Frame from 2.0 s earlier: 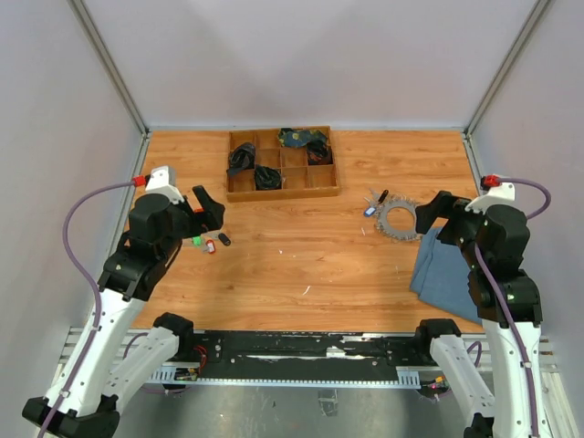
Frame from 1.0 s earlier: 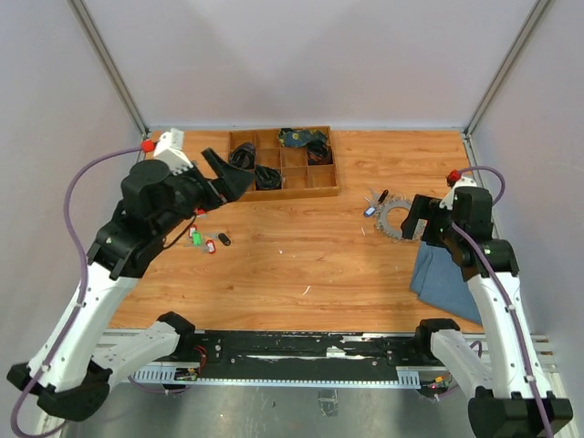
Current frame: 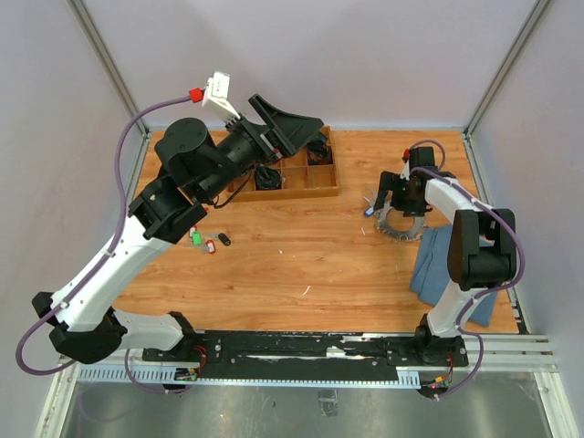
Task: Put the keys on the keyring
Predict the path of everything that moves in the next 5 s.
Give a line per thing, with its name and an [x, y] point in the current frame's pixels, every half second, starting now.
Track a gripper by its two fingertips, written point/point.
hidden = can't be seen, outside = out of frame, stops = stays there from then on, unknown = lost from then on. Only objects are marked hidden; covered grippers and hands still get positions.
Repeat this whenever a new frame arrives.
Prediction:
large metal keyring disc: [400, 220] [396, 221] [392, 223] [358, 244] [350, 250] [349, 250] [349, 250] [349, 247] [349, 245] [347, 246] [336, 244]
robot's left gripper: [297, 129]/[320, 119] [299, 125]/[322, 116] [298, 126]/[320, 118] [264, 179]/[293, 175] [227, 206]/[261, 204] [227, 215]/[260, 215] [227, 215]/[261, 215] [227, 217]/[260, 216] [227, 218]/[260, 218] [251, 223]/[279, 230] [277, 222]/[293, 233]
robot's right gripper: [375, 208]/[402, 215] [371, 211]/[398, 215] [349, 225]/[376, 223] [319, 260]/[344, 249] [341, 257]/[355, 253] [346, 270]/[356, 268] [340, 269]/[349, 267] [350, 266]/[352, 266] [350, 261]/[351, 261] [341, 248]/[341, 248] [339, 228]/[339, 228]

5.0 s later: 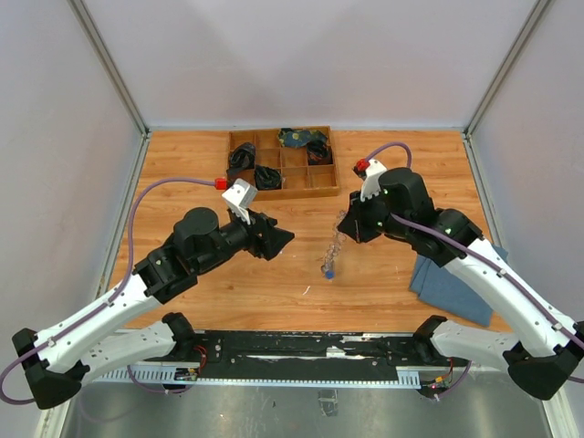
large metal keyring disc: [335, 244] [327, 255] [327, 254] [328, 250] [320, 258] [329, 245] [326, 255] [328, 258] [325, 253] [311, 246] [302, 248]
robot's left gripper: [277, 222]/[294, 233] [295, 226]/[301, 234] [306, 227]/[307, 232] [315, 235]/[315, 241] [319, 236]/[320, 245] [323, 236]/[324, 248] [318, 231]/[319, 241] [322, 230]/[324, 244] [325, 240]/[325, 240] [316, 235]/[316, 235] [303, 234]/[303, 234]
robot's right gripper: [339, 227]/[339, 227] [334, 232]/[334, 232] [329, 237]/[330, 237] [328, 236]/[328, 236] [327, 236]/[327, 236] [326, 234]/[326, 234] [326, 235]/[326, 234] [326, 237]/[326, 237] [326, 237]/[326, 236] [336, 239]/[340, 221] [338, 243]/[345, 218]

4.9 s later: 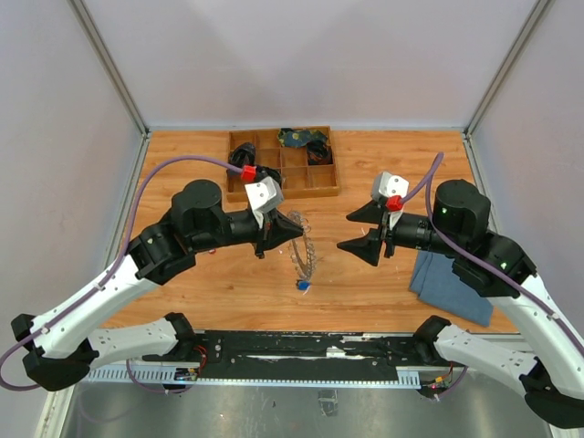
large metal keyring disc: [302, 246] [305, 255] [307, 263] [307, 260] [307, 257] [309, 257] [310, 253] [314, 259] [303, 265] stops
robot's left gripper: [303, 232]/[303, 232] [303, 241]/[303, 241] [303, 244]/[303, 244] [305, 242]/[305, 242] [305, 241]/[305, 241] [305, 240]/[305, 240] [305, 232]/[305, 242] [303, 228]/[305, 241] [303, 224]/[307, 232] [276, 218]/[282, 221] [247, 217]/[255, 219]
robot's right gripper: [338, 244]/[345, 219] [340, 245]/[343, 218] [338, 244]/[338, 231] [327, 248]/[327, 239] [309, 243]/[310, 233] [308, 240]/[308, 238] [311, 235]/[311, 234] [319, 237]/[319, 237] [337, 242]/[338, 240] [334, 249]/[341, 242] [295, 236]/[307, 233]

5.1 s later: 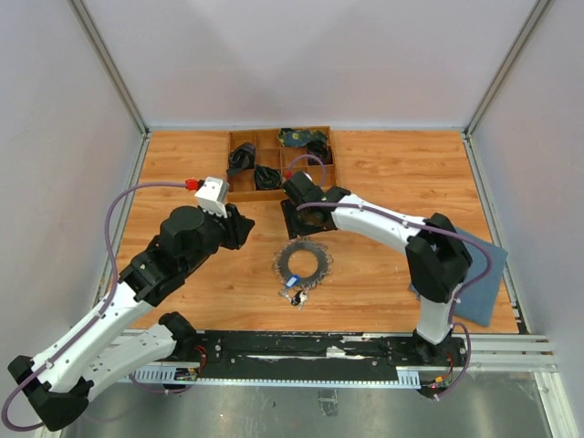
large metal keyring disc: [303, 265] [303, 265] [303, 265] [302, 265] [307, 272] [305, 262] [312, 261] [319, 267] [319, 267] [319, 267] [328, 264]
key with black tag: hidden hidden hidden hidden hidden hidden [221, 237] [221, 237] [221, 237] [228, 239] [235, 242]
key with red tag: hidden hidden hidden hidden hidden hidden [209, 246] [209, 246] [209, 246] [216, 253] [223, 259]
key with green tag: hidden hidden hidden hidden hidden hidden hidden [196, 240] [196, 240] [207, 247] [218, 252]
robot's left gripper: [245, 218]/[253, 220] [237, 225]/[246, 227] [237, 225]/[246, 228] [237, 226]/[246, 228] [244, 232]/[253, 234] [241, 233]/[253, 233] [197, 242]/[216, 232] [182, 238]/[202, 227] [184, 238]/[199, 230] [192, 236]/[198, 233] [234, 241]/[237, 240]
robot's right gripper: [291, 235]/[305, 232] [286, 235]/[298, 233] [291, 238]/[297, 237] [293, 238]/[294, 238] [299, 242]/[300, 242] [299, 235]/[299, 234] [314, 238]/[314, 238] [323, 245]/[323, 245] [323, 246]/[323, 245] [322, 246]/[322, 246] [326, 242]/[326, 242]

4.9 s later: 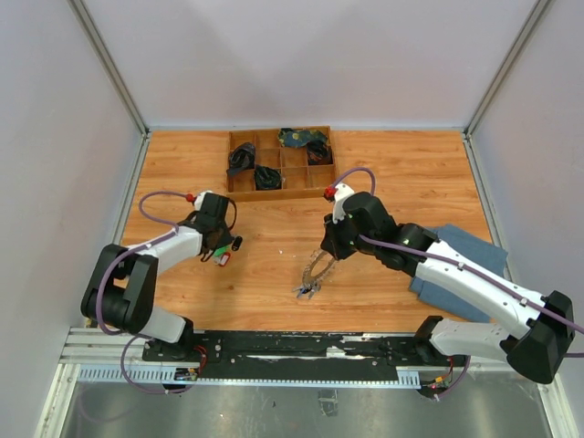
large metal keyring disc: [319, 267] [361, 249] [369, 252] stops
key with black tag: [235, 242] hidden [328, 228] stops
key with green tag: [218, 252] hidden hidden [218, 252] hidden hidden [233, 229] hidden [233, 229] [233, 229] hidden
robot's left gripper: [224, 243]/[227, 241] [308, 238]/[313, 238] [290, 218]/[309, 217] [202, 257]/[223, 243] [200, 263]/[220, 250] [214, 252]/[224, 246] [283, 244]/[288, 243] [248, 245]/[265, 240] [206, 262]/[226, 254] [213, 261]/[228, 256] [235, 248]/[244, 247]
robot's right gripper: [322, 244]/[323, 244] [368, 227]/[369, 227] [385, 230]/[386, 230] [381, 231]/[381, 231] [380, 231]/[381, 231] [379, 232]/[379, 232] stops

